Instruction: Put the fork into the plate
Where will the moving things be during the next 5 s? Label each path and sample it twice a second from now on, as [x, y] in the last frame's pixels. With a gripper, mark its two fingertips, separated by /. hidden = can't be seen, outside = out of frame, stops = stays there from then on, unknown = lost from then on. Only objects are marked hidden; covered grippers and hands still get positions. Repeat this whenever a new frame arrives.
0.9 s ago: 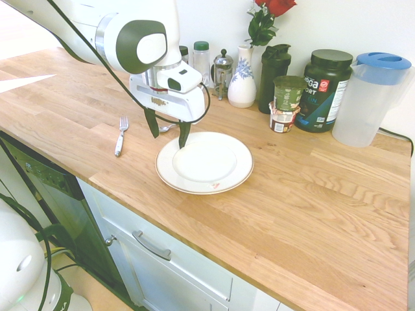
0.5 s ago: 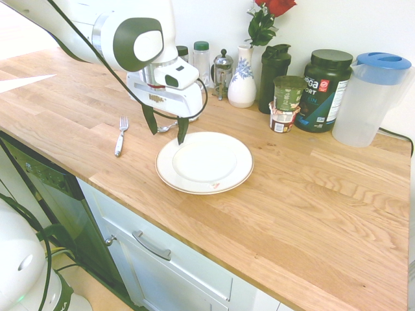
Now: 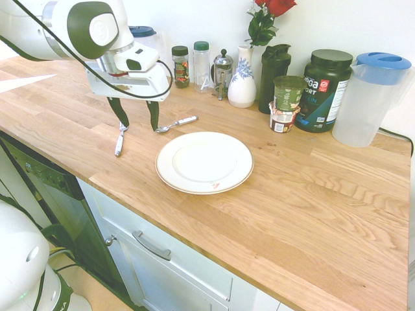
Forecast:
fork with white patterned handle: [121, 136] [121, 136] [121, 136] [121, 136] [121, 136] [123, 136] [130, 133] [143, 127] [174, 143] [181, 145] [187, 148]
gripper: [154, 126]/[128, 123] [136, 128]/[109, 127] [137, 134]/[111, 133] [134, 141]/[108, 141] [131, 140]/[111, 140] [129, 142]/[118, 141] [125, 141]/[124, 141] [141, 131]/[140, 131] [173, 148]/[172, 148] [183, 151]/[183, 151] [184, 152]/[183, 152]

